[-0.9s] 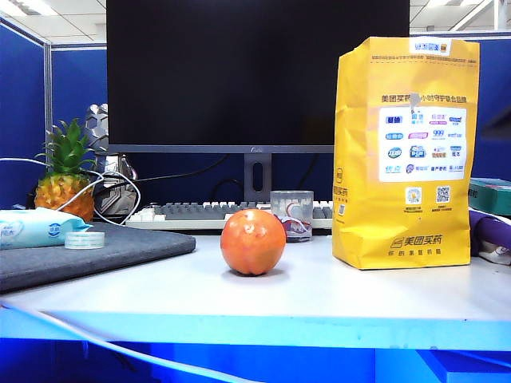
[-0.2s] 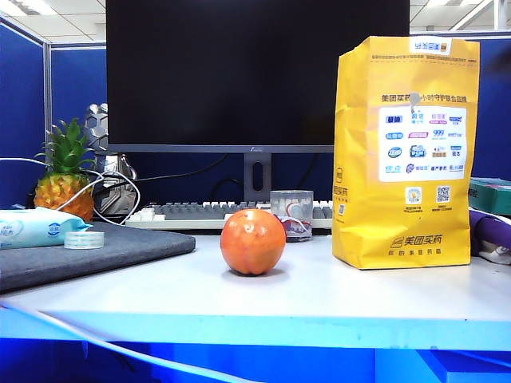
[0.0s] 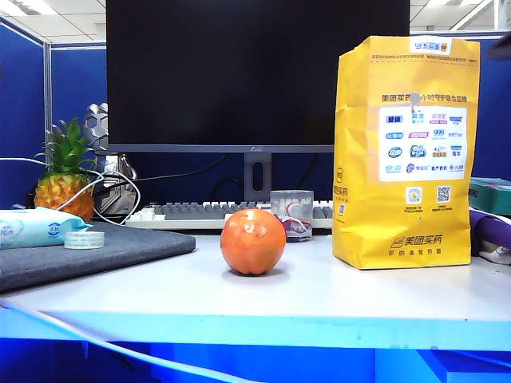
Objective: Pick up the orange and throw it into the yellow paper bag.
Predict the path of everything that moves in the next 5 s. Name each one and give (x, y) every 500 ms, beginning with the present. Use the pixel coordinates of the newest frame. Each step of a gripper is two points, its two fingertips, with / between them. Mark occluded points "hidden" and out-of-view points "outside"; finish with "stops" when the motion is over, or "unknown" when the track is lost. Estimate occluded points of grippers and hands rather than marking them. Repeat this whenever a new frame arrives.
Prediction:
orange fruit: (253, 242) (253, 242) (253, 242) (253, 242) (253, 242) (258, 244) (263, 244) (270, 144) (283, 10) hidden hidden
robot's left gripper: outside (93, 69)/(133, 46) (174, 107)/(205, 88) (222, 181)/(252, 195) (249, 187)/(283, 199) (257, 223)/(290, 232) (260, 235)/(293, 247) (254, 203)/(279, 212) outside outside outside
robot's right gripper: (495, 47)/outside outside (426, 47)/(489, 73) (404, 94)/(460, 121) (402, 96)/(457, 124) (400, 96)/(454, 123) (398, 110)/(452, 137) (398, 111)/(451, 135) (389, 37)/(436, 66) outside outside

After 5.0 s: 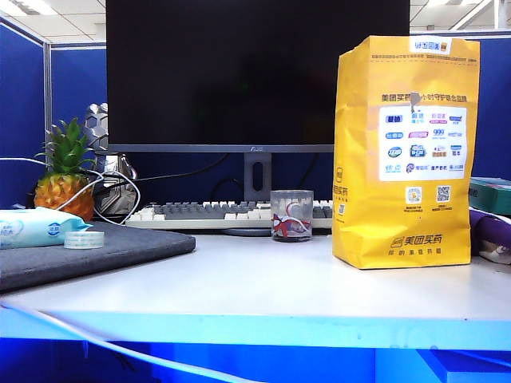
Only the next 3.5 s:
robot's left gripper: outside (372, 4)/outside outside outside outside outside outside outside
robot's right gripper: outside outside outside outside outside (489, 1)/outside (505, 85)/outside (506, 136)/outside

